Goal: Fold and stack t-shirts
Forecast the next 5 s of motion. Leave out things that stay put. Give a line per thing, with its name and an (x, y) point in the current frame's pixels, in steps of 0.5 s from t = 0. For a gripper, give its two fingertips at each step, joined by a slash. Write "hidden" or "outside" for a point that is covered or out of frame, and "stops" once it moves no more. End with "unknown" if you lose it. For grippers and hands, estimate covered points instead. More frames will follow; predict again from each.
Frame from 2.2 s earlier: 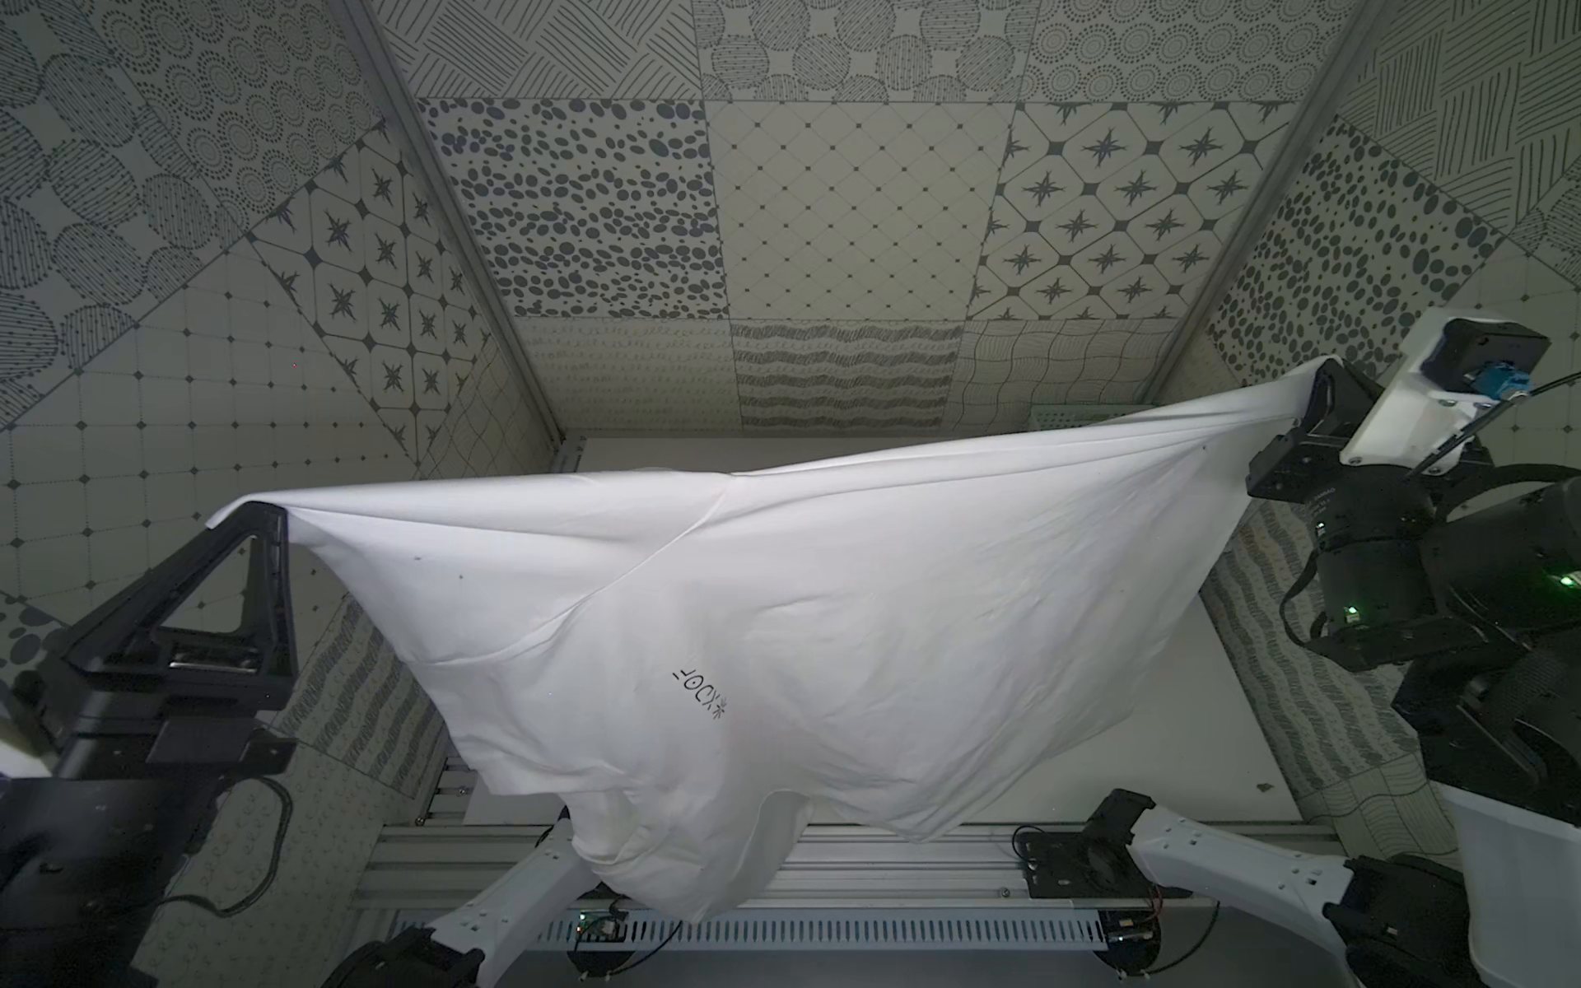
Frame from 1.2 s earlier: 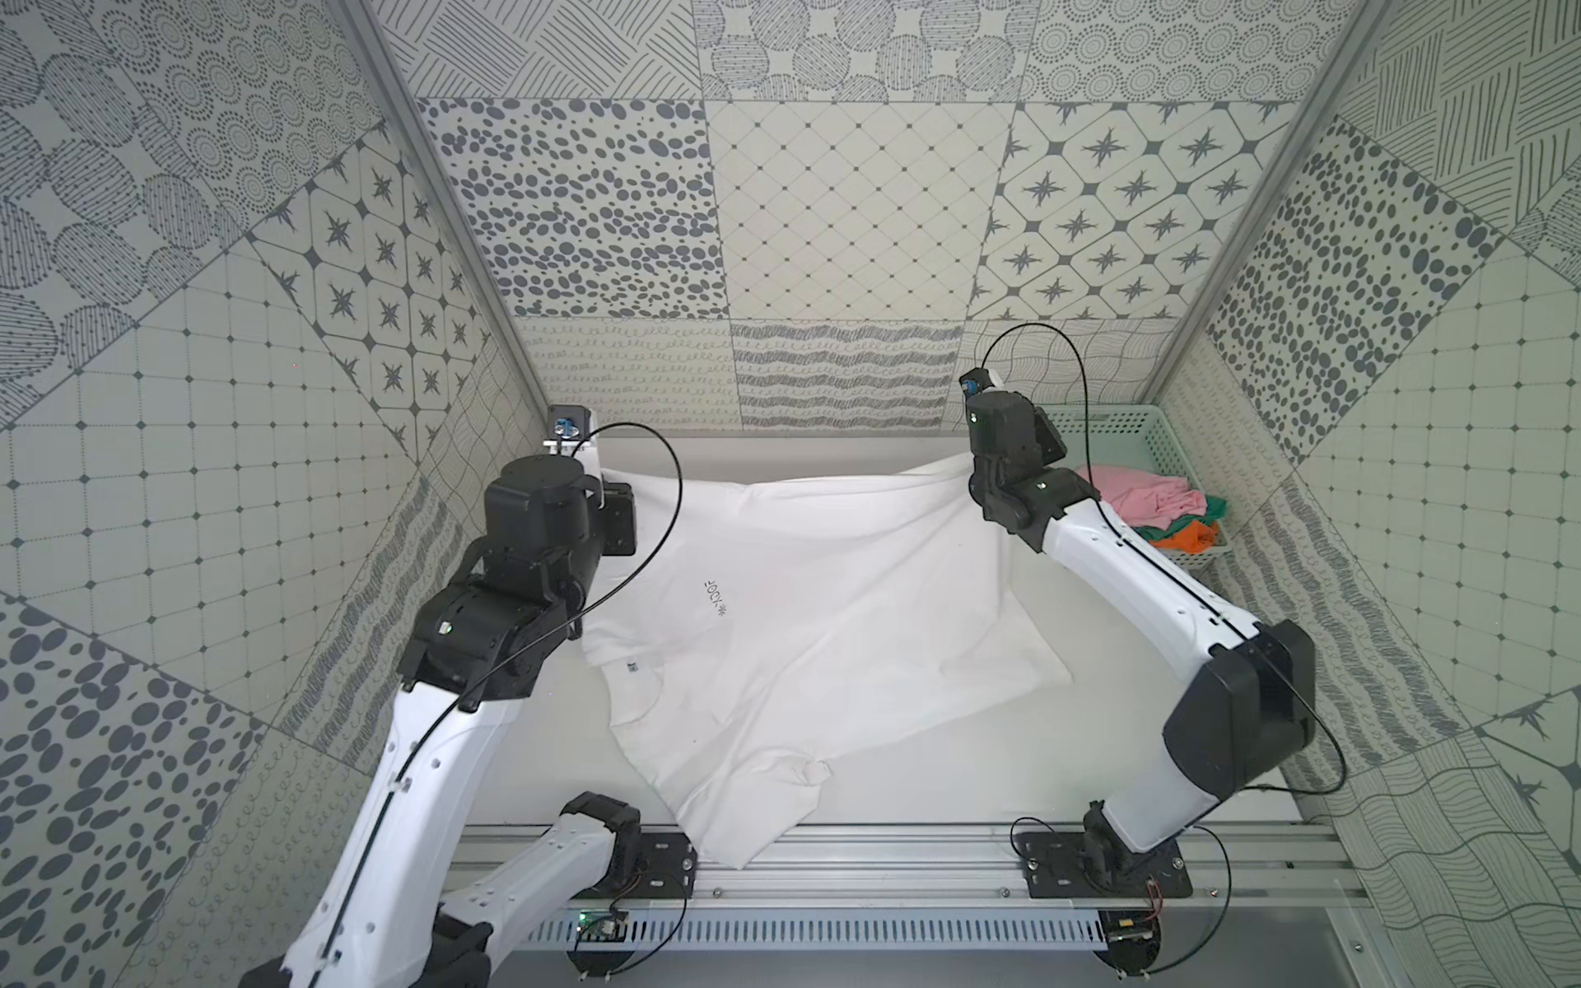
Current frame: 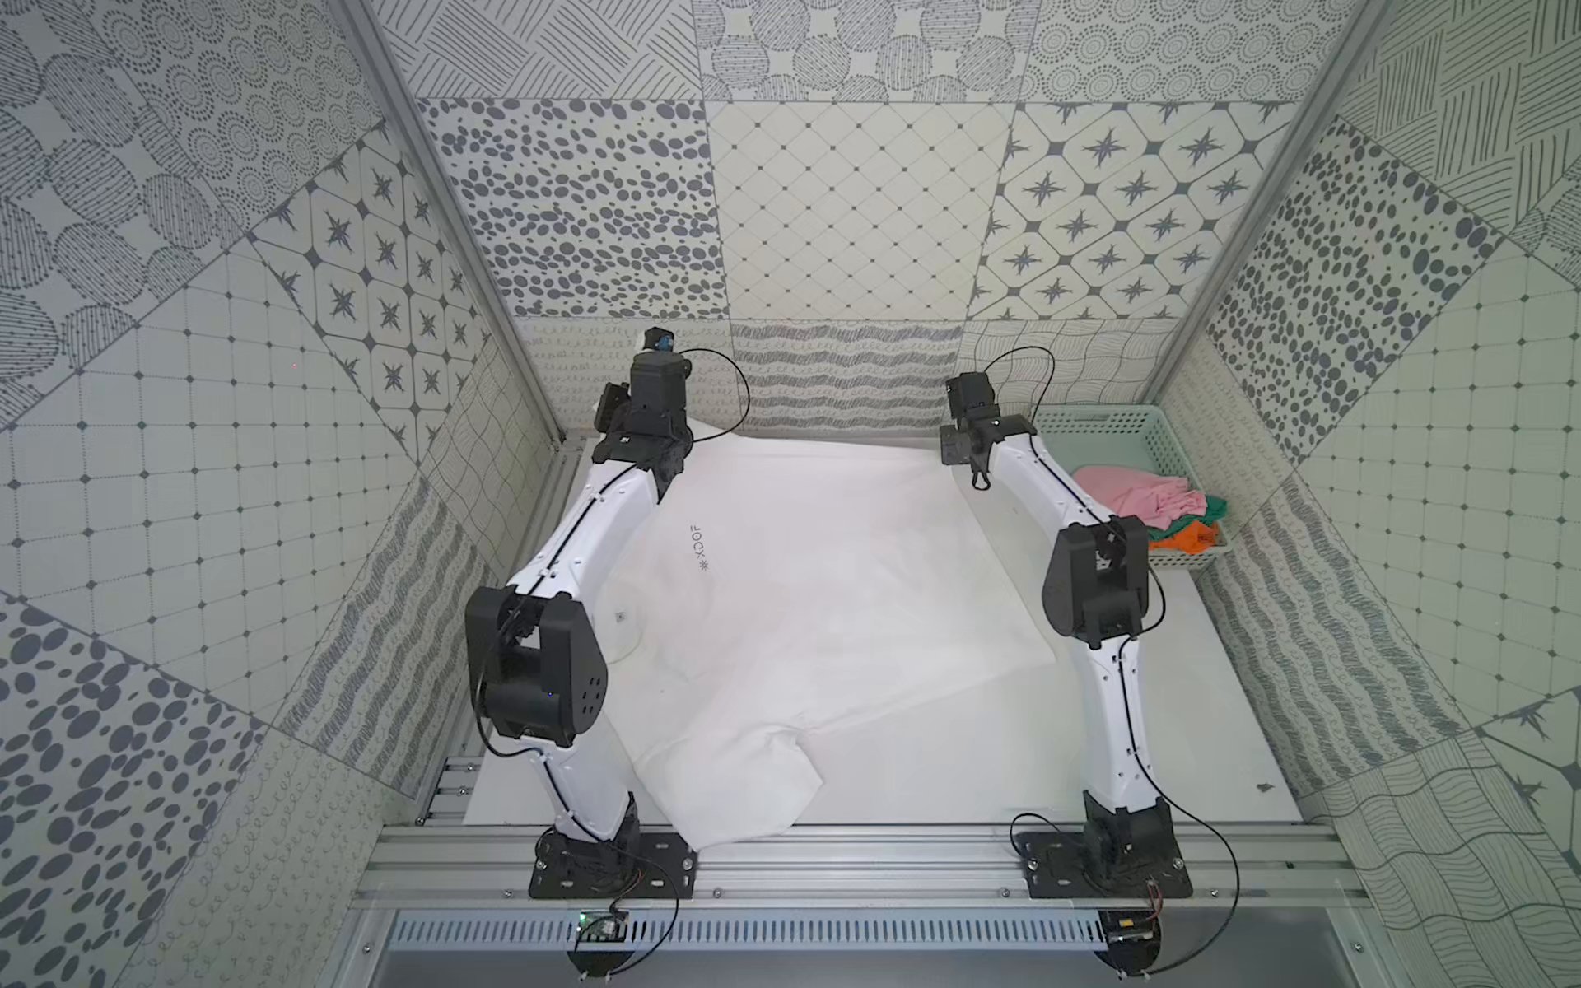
white t-shirt: (795, 605) (798, 620) (802, 634) (805, 643) stops
robot's left gripper: (618, 393)/(618, 393) (627, 427)/(627, 427) (629, 507)/(629, 507) (640, 571)/(640, 571) (631, 629)/(664, 627) (633, 612)/(687, 607) (630, 564)/(684, 554) (603, 539)/(665, 503) (598, 552)/(660, 512) (592, 611)/(656, 572) (589, 626)/(654, 586)
robot's right gripper: (971, 442)/(972, 442) (973, 443)/(973, 443) (964, 489)/(965, 489) (978, 485)/(978, 485) (969, 508)/(1005, 498) (966, 484)/(1005, 476) (874, 458)/(905, 462) (790, 534)/(812, 542) (745, 599)/(770, 602) (740, 625)/(766, 613) (720, 595)/(746, 581)

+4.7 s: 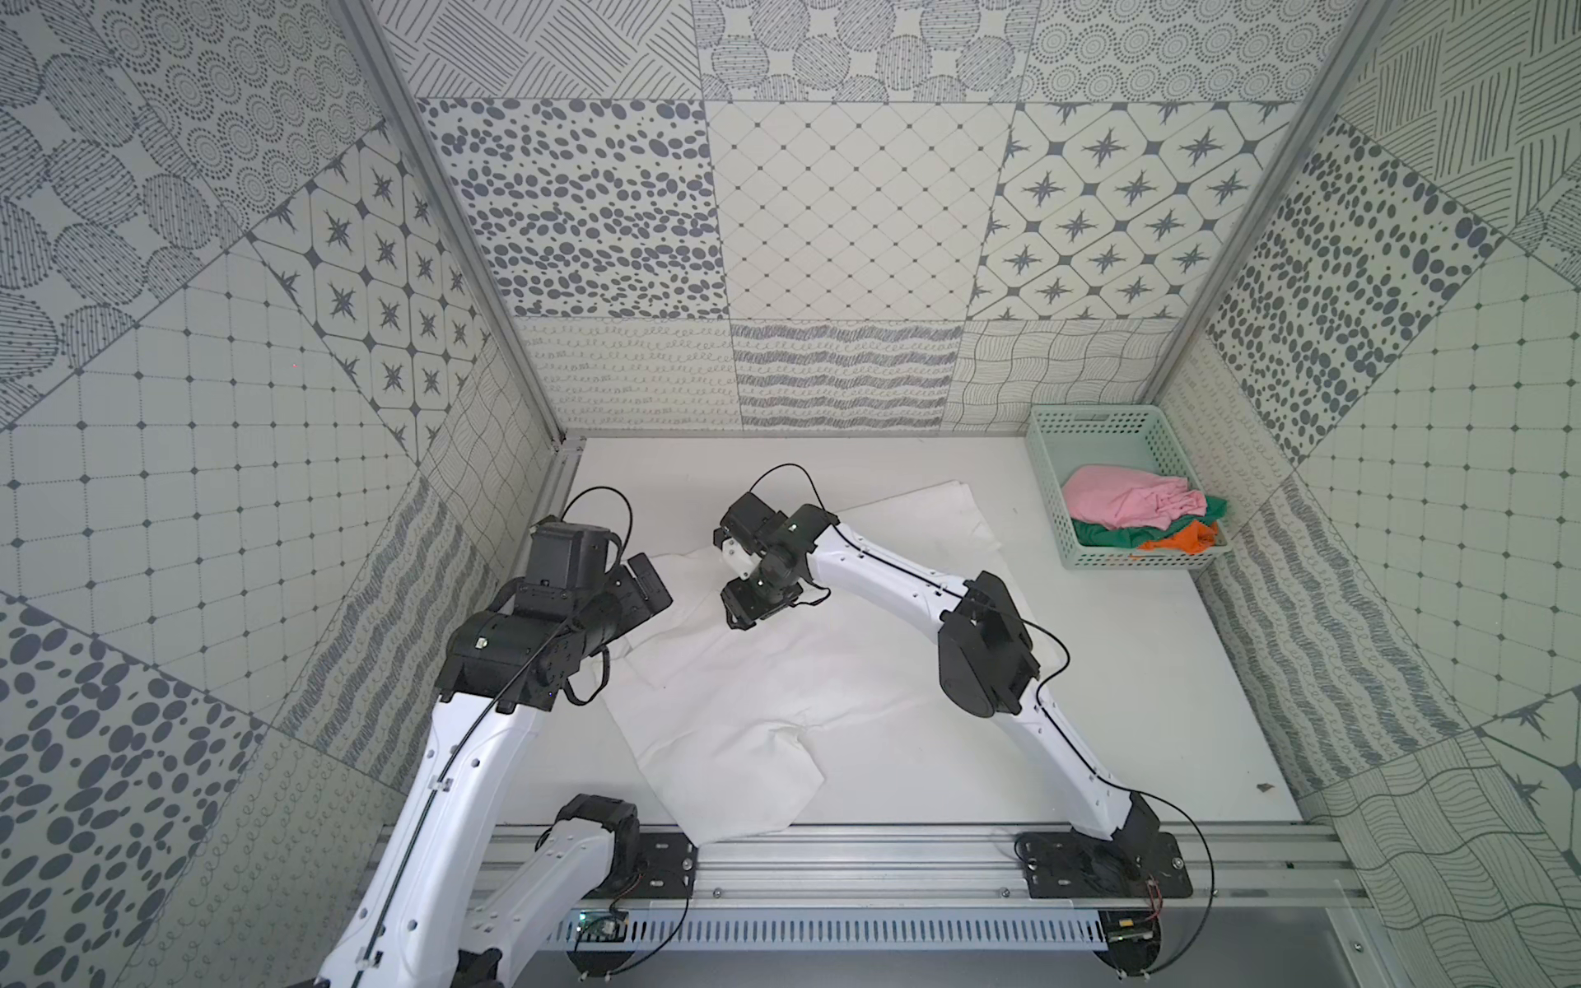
robot's left gripper: (591, 618)/(655, 578) (585, 629)/(652, 589) (583, 639)/(651, 599) (592, 650)/(659, 610) (600, 660)/(666, 621) (602, 662)/(668, 623) (603, 660)/(668, 621) (602, 657)/(668, 617) (603, 657)/(668, 617) stops
robot's right gripper: (730, 622)/(756, 609) (719, 599)/(743, 586) (722, 609)/(743, 599) (731, 605)/(731, 605) (734, 608)/(734, 607) (745, 641)/(751, 637) (725, 610)/(732, 606) (735, 619)/(746, 613) (731, 617)/(744, 609) (732, 615)/(733, 615) (738, 640)/(739, 640)

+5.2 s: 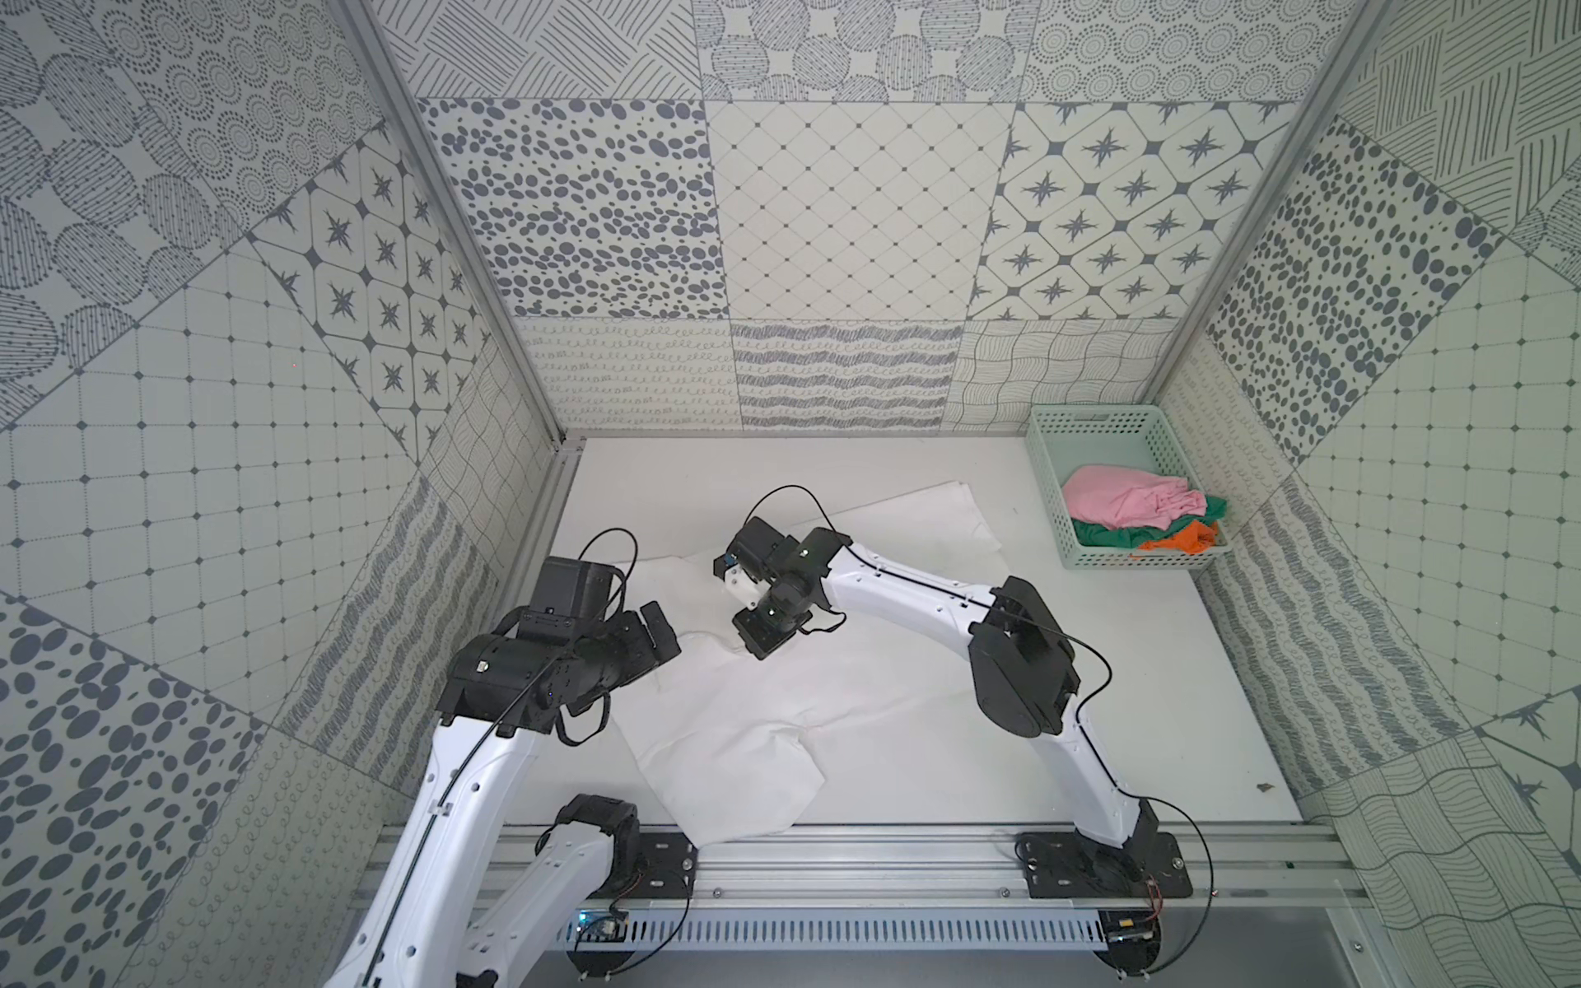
robot's left gripper: (607, 673)/(672, 633) (609, 674)/(673, 633) (608, 667)/(671, 626) (595, 668)/(661, 627) (593, 684)/(660, 645) (598, 682)/(642, 651) (666, 603)/(666, 603) (671, 608)/(671, 608) (680, 628)/(680, 628) (690, 608)/(690, 608) (684, 593)/(684, 593)
robot's right gripper: (749, 648)/(750, 648) (772, 664)/(782, 655) (727, 616)/(730, 614) (726, 644)/(726, 644) (732, 691)/(732, 691) (803, 659)/(811, 654) (870, 567)/(876, 567) (875, 578)/(881, 577) (896, 582)/(903, 581) (914, 582)/(921, 581) (918, 575)/(925, 574)

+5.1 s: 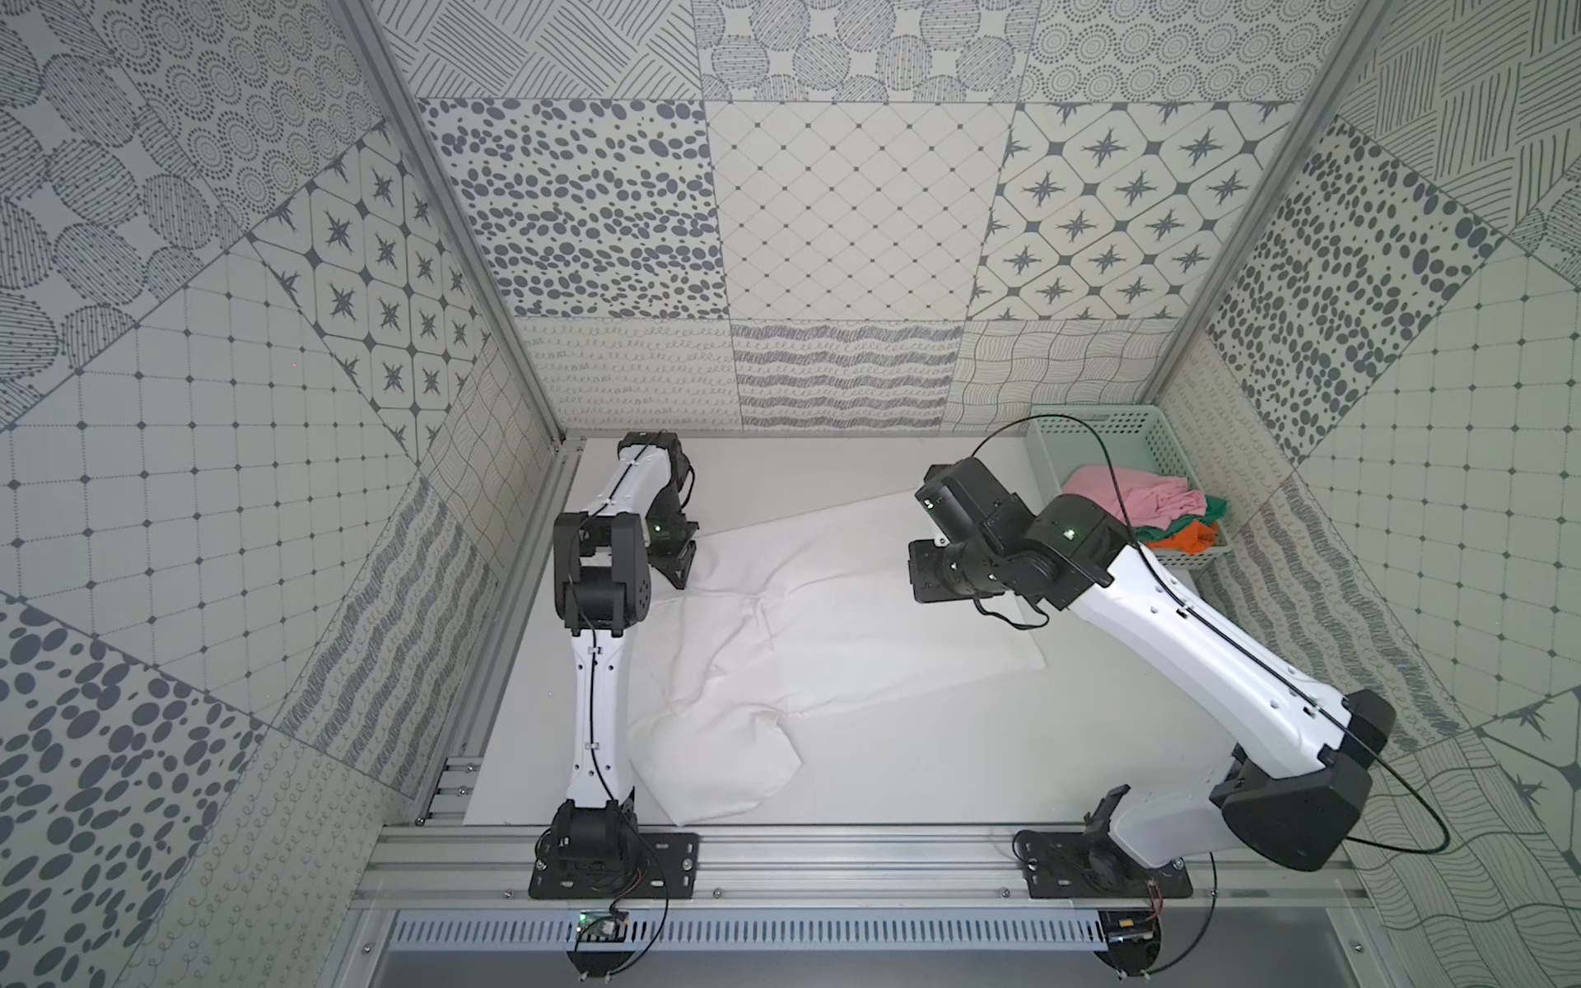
white t-shirt: (805, 632) (805, 615) (805, 595) stops
robot's left gripper: (685, 588)/(685, 588) (699, 563)/(699, 563) (697, 499)/(711, 470) (668, 636)/(693, 601) (646, 769)/(680, 732) (648, 771)/(681, 738) (675, 752)/(679, 749) (690, 701)/(690, 701) (696, 674)/(696, 674) stops
robot's right gripper: (914, 576)/(921, 576) (907, 591)/(918, 590) (891, 585)/(928, 580) (964, 578)/(1006, 583) (960, 576)/(1000, 581) (960, 572)/(1001, 577) (965, 556)/(1007, 559) (962, 607)/(1004, 612) (988, 663)/(1035, 683) (997, 679)/(1039, 710) (1007, 677)/(1035, 695)

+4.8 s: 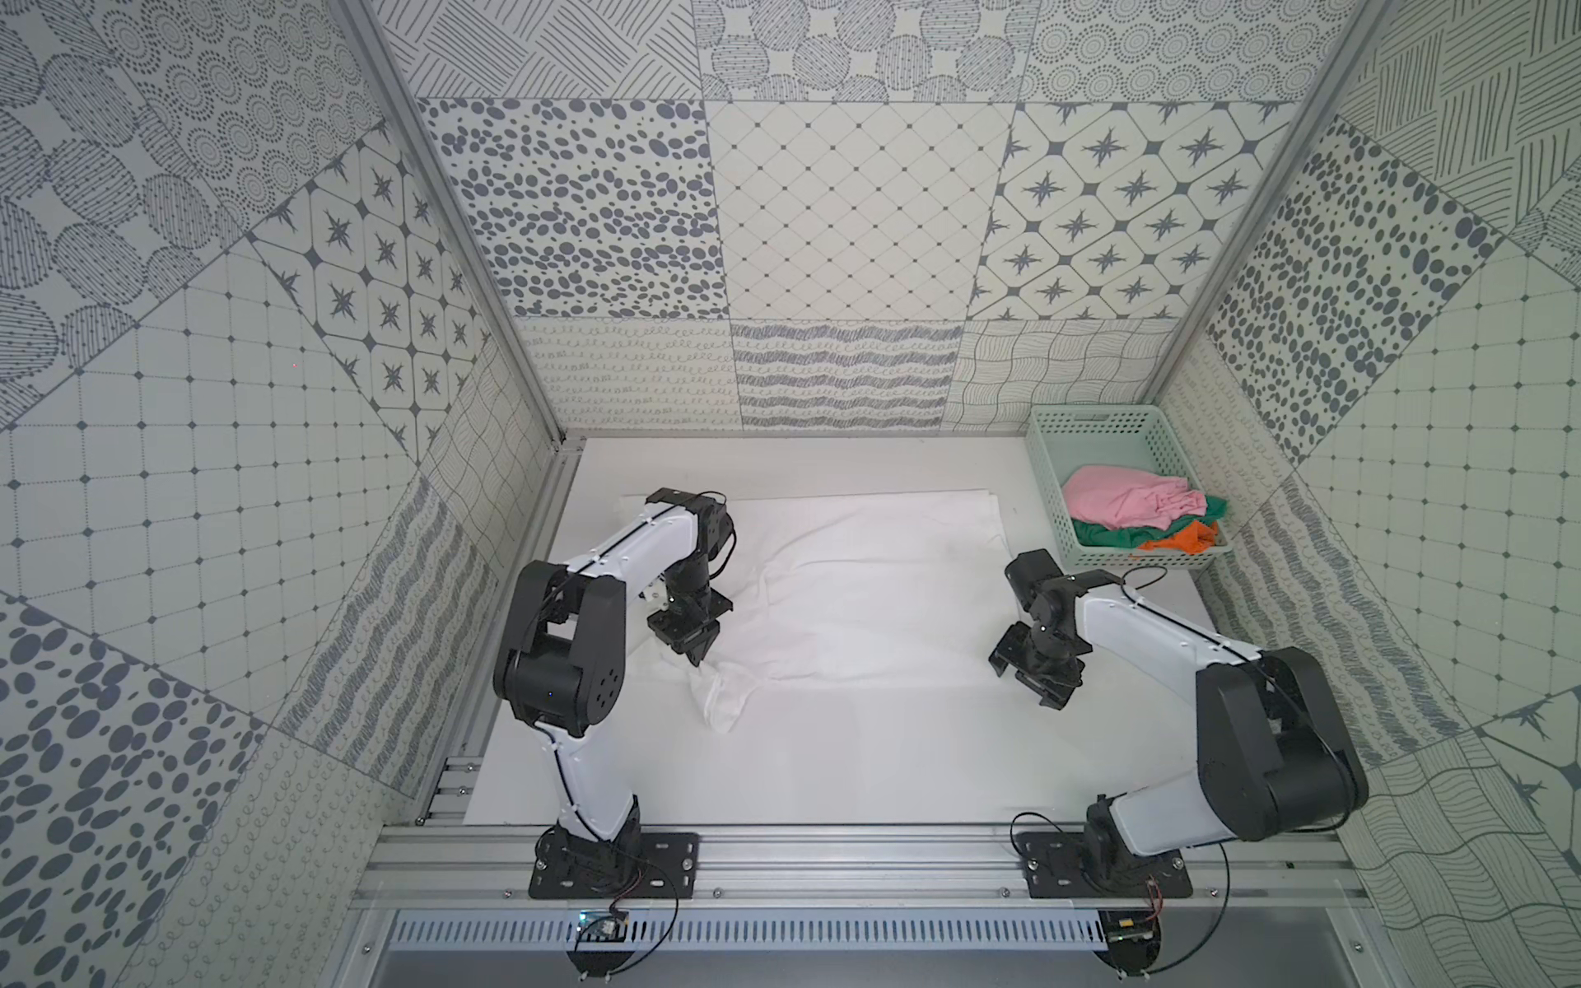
white t-shirt: (815, 595) (815, 594) (815, 591) (818, 572) (820, 560) (822, 553) stops
robot's left gripper: (698, 664)/(698, 664) (695, 661)/(695, 661) (681, 645)/(681, 645) (668, 598)/(668, 598) (677, 554)/(677, 554) (687, 527)/(687, 527) (698, 500)/(698, 500) (685, 522)/(712, 482) (692, 545)/(722, 504) (717, 558)/(732, 540) (729, 530)/(729, 530)
robot's right gripper: (1003, 674)/(1041, 701) (1017, 671)/(1025, 675) (1021, 648)/(1022, 648) (1019, 606)/(1020, 606) (1013, 555)/(1014, 555) (1003, 528)/(1003, 528) (1006, 497)/(1006, 498) (997, 506)/(1018, 512) (991, 474)/(1015, 480) (996, 478)/(1021, 484) (1005, 479)/(1031, 485)

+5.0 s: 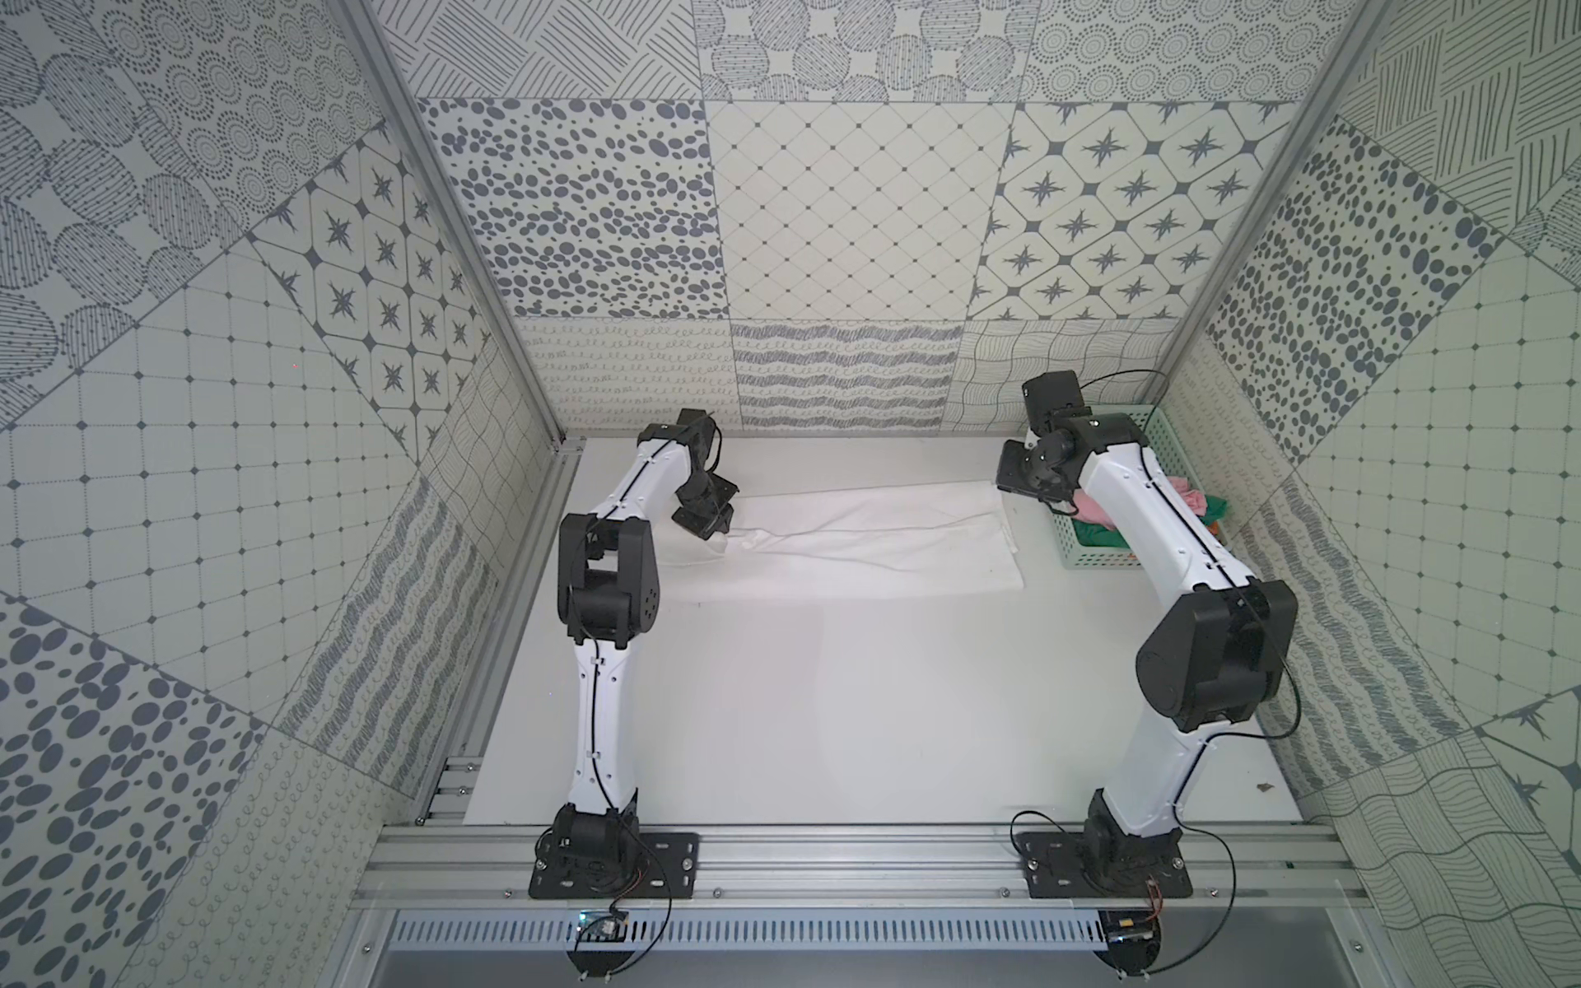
white t-shirt: (823, 543) (823, 543) (823, 543) (823, 543) (823, 543) (823, 543) (823, 543) (823, 543) (823, 543) (820, 552) (808, 594)
robot's left gripper: (729, 531)/(729, 531) (709, 545)/(732, 518) (698, 559)/(718, 538) (710, 544)/(711, 543) (716, 512)/(716, 511) (724, 522)/(749, 484) (711, 484)/(742, 444) (704, 519)/(704, 519) (696, 567)/(696, 567) (688, 560)/(688, 560) (676, 555)/(676, 555)
robot's right gripper: (1005, 479)/(1031, 485) (1005, 480)/(1030, 486) (1006, 485)/(1032, 491) (1010, 489)/(1036, 495) (997, 491)/(1023, 497) (981, 501)/(1008, 505) (954, 514)/(980, 517) (890, 499)/(890, 499) (928, 541)/(928, 541) (924, 554)/(924, 554) (864, 656)/(864, 656)

